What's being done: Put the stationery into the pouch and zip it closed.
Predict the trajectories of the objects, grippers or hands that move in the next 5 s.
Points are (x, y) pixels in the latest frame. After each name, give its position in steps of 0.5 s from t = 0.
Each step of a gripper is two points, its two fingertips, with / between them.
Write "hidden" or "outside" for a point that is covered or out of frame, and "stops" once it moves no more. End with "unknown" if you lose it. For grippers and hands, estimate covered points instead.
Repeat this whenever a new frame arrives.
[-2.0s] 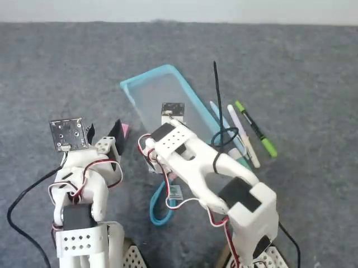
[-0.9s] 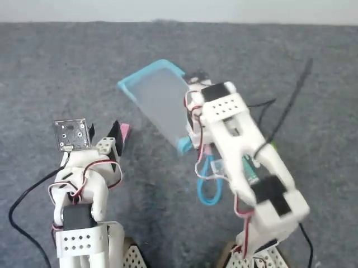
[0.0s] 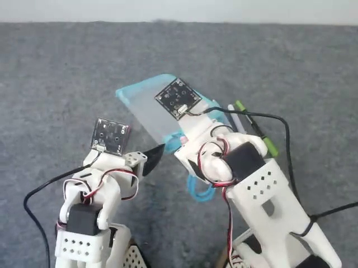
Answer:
blue mesh zipper pouch: (168, 111) (166, 110) (167, 110) (170, 112) (176, 114) (177, 115) (181, 118) (191, 130) (174, 122) (151, 118) (147, 118)
left gripper: (121, 132)/(165, 144) (130, 134)/(173, 144) (127, 131)/(166, 139) (125, 128)/(154, 133) (123, 124)/(138, 127) (121, 124)/(127, 126) (132, 130)/(151, 135) (142, 132)/(152, 139) (127, 133)/(133, 136) (108, 132)/(114, 134) (105, 132)/(111, 134)
right gripper: (181, 137)/(187, 133) (177, 140)/(183, 136) (176, 139)/(183, 135) (182, 141)/(188, 137) (192, 145)/(199, 141) (203, 146)/(209, 142) (189, 157)/(195, 153) (193, 177)/(211, 163) (201, 173)/(220, 157) (225, 153)/(243, 140) (241, 141)/(258, 132)

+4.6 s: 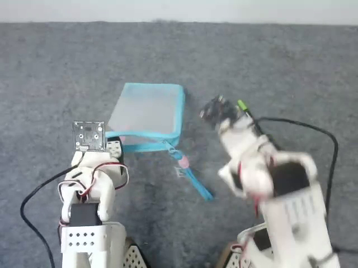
blue mesh zipper pouch: (147, 118) (146, 118) (146, 118) (145, 117) (146, 115) (154, 114) (163, 115) (169, 115) (168, 111) (177, 117) (170, 121)
green and black pen: (258, 128) (258, 128) (258, 128) (260, 125) (244, 127) (213, 140) (205, 151) (197, 156) (181, 133) (173, 114) (178, 109)
left gripper: (105, 132)/(111, 134) (105, 132)/(111, 134) (105, 132)/(111, 134) (104, 131)/(110, 133) (108, 130)/(114, 132) (119, 131)/(125, 133) (128, 130)/(134, 134) (137, 130)/(142, 135) (140, 130)/(146, 135) (140, 131)/(146, 136) (131, 133)/(136, 137)
right gripper: (230, 148)/(249, 137) (243, 139)/(260, 131) (253, 133)/(265, 127) (259, 129)/(265, 125) (244, 131)/(250, 127) (214, 144)/(219, 139) (203, 153)/(209, 148) (192, 156)/(197, 151) (176, 132)/(182, 128) (181, 124)/(195, 113) (227, 140)/(242, 131)

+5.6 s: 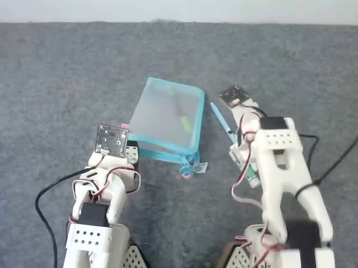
blue mesh zipper pouch: (168, 121) (168, 121) (168, 121) (159, 118) (153, 116) (161, 116) (172, 115) (175, 116) stops
green and black pen: (180, 109) (180, 109) (180, 109) (171, 106) (166, 105) (169, 105) hidden hidden hidden (182, 106) (182, 106)
white pen: (246, 138) (251, 136) (256, 135) (211, 149) (186, 164) (186, 161) (184, 137) (178, 126) (170, 118) (163, 110) (161, 108)
left gripper: (127, 133)/(133, 137) (127, 133)/(133, 137) (127, 133)/(133, 137) (118, 133)/(124, 136) (113, 132)/(119, 135) (125, 132)/(130, 135) (141, 131)/(147, 135) (143, 131)/(148, 135) (141, 131)/(147, 135) stops
right gripper: (243, 145)/(255, 139) (249, 145)/(259, 140) (256, 145)/(263, 141) (218, 160)/(223, 155) (196, 173)/(201, 168) (190, 167)/(196, 162) (184, 141)/(190, 136) (195, 137)/(203, 131) (211, 139)/(222, 132) (227, 141)/(241, 133) (232, 141)/(243, 135)

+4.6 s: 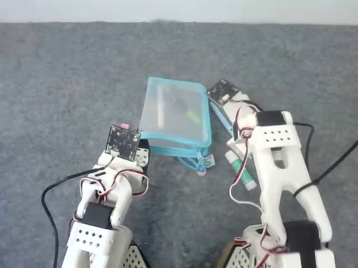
blue mesh zipper pouch: (175, 117) (175, 117) (175, 117) (175, 117) (175, 117) (175, 117) (172, 117) (172, 117) (172, 114) (164, 111) (155, 107)
white pen: (161, 108) (161, 108) (161, 108) (161, 108) (161, 108) (161, 108) (159, 108) (159, 108) (158, 106) (152, 105) (146, 103)
light blue pen: (230, 130) (230, 130) (233, 129) (244, 122) (221, 139) (207, 157) (199, 169) (196, 161) (189, 130) (170, 117) (156, 110)
right gripper: (230, 142)/(244, 133) (232, 141)/(243, 136) (240, 141)/(246, 137) (251, 137)/(256, 133) (236, 160)/(241, 155) (226, 175)/(231, 170) (216, 182)/(220, 177) (209, 172)/(214, 167) (199, 142)/(204, 138) (181, 129)/(187, 124) (166, 117)/(176, 109)

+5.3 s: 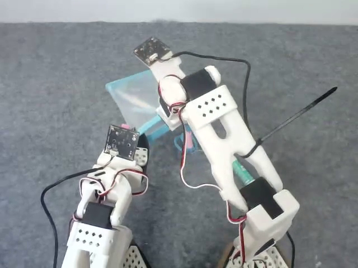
blue mesh zipper pouch: (149, 104) (171, 115) (172, 114) (172, 114) (172, 114) (172, 114) (172, 114) (172, 114) (172, 114) (166, 111) (159, 108)
white pen: (142, 101) (163, 107) (169, 104) (169, 104) (169, 104) (169, 104) (169, 104) (169, 104) (169, 104) (163, 100) (157, 95)
light blue pen: (150, 108) (170, 111) (175, 111) (175, 111) (175, 111) (175, 111) (175, 111) (175, 111) (175, 111) (168, 106) (161, 102)
green and white glue stick: (240, 170) hidden (240, 170) hidden (240, 170) (237, 167) (225, 154) (198, 153) (182, 161) (170, 138) (159, 114)
right gripper: (158, 111)/(172, 100) (177, 110)/(193, 98) (213, 140)/(229, 129) (230, 175)/(246, 165) (235, 178)/(249, 169) (236, 175)/(246, 167) (224, 162)/(234, 154) (199, 162)/(207, 153) (183, 169)/(190, 160) (171, 146)/(181, 137) (160, 123)/(171, 114)

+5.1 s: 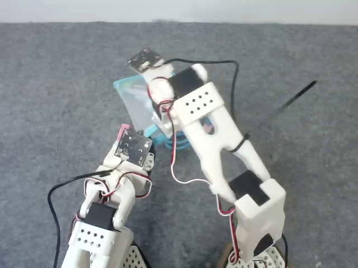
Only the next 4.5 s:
blue mesh zipper pouch: (158, 107) (161, 108) (163, 109) (164, 109) (164, 109) (167, 109) (180, 113) (180, 116) stops
green and black pen: hidden hidden (158, 90) (158, 89) (158, 89) (162, 90) (180, 95) stops
white pen: (156, 94) (157, 95) (159, 95) (159, 95) (159, 95) (163, 96) (181, 102) stops
light blue pen: (159, 101) (161, 101) (162, 102) (162, 101) (163, 101) (166, 102) (184, 107) stops
green and white glue stick: (157, 109) (149, 105) (142, 100) (142, 100) (143, 100) (147, 100) (164, 100) stops
right gripper: (157, 119)/(169, 109) (173, 130)/(188, 119) (190, 142)/(207, 130) (189, 142)/(206, 130) (189, 142)/(205, 131) (193, 141)/(207, 132) (210, 138)/(219, 131) (206, 152)/(216, 145) stops

